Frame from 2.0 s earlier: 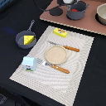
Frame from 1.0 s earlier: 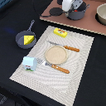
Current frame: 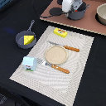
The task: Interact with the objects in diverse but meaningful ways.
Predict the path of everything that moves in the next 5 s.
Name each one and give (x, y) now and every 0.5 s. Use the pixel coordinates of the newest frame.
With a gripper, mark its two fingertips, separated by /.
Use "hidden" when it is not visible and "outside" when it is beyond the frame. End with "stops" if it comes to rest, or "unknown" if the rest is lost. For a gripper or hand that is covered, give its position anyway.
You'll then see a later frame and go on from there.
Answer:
red toy tomato: (74, 12) (74, 12) (75, 12) (77, 12) (79, 11) (81, 11) (79, 12) (78, 13) stops
gripper: (69, 14)/(75, 7) (69, 13)/(74, 8) (70, 12)/(73, 9) (70, 12)/(73, 9) (73, 6)/(76, 3) outside outside outside outside outside outside

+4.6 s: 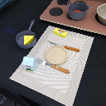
gray two-handled pot: (78, 10) (78, 10) (78, 10) (78, 10) (78, 10) (78, 10) (78, 10) (77, 10) (74, 10) (74, 8) (75, 4)
red toy tomato: (78, 13) (78, 13) (78, 13) (78, 13) (78, 13) (78, 13) (77, 13) (75, 12) (72, 11) (71, 9) (71, 4)
gripper: outside outside outside outside (76, 2)/outside (75, 4)/outside (76, 5)/outside (77, 4)/(79, 1) (78, 4)/(78, 3) (81, 1)/(81, 1) outside

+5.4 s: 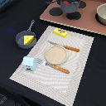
gray two-handled pot: (70, 3) (64, 2) (58, 1) (58, 1) (57, 1) (57, 3) (56, 5) (56, 7) stops
red toy tomato: (66, 4) (63, 3) (60, 1) (60, 1) (59, 0) (59, 3) (59, 6) (58, 8) stops
gripper: outside outside outside outside outside outside (61, 1)/(61, 1) outside outside outside outside

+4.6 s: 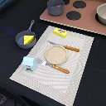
gripper: outside outside outside (69, 9)/(78, 3) (66, 21)/(76, 15) (63, 26)/(72, 20) (62, 30)/(70, 24) (60, 35)/(68, 29) (61, 34)/(68, 28) (60, 34)/(67, 28) (60, 34)/(65, 30)

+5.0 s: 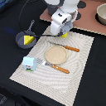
yellow butter box: (60, 33) (61, 32) (67, 30) (68, 21) (63, 19) (55, 30) (51, 41) (53, 53) (57, 64) (54, 73) (47, 79)
gripper: (60, 34)/(65, 30) (61, 33)/(64, 31) (67, 30)/(70, 27) (67, 21)/(71, 18) (62, 19)/(67, 17) (55, 29)/(60, 26) (46, 42)/(52, 39) (51, 52)/(57, 49) (55, 63)/(62, 60) (50, 76)/(57, 74) (41, 83)/(48, 82)

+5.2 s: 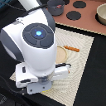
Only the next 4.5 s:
gripper: (38, 84)/(49, 82) (45, 79)/(63, 75) (48, 66)/(68, 61) (47, 50)/(66, 45) (45, 37)/(63, 32) (44, 28)/(60, 24) (41, 26)/(56, 22) (41, 28)/(55, 23) (41, 30)/(54, 25) (33, 39)/(48, 34)

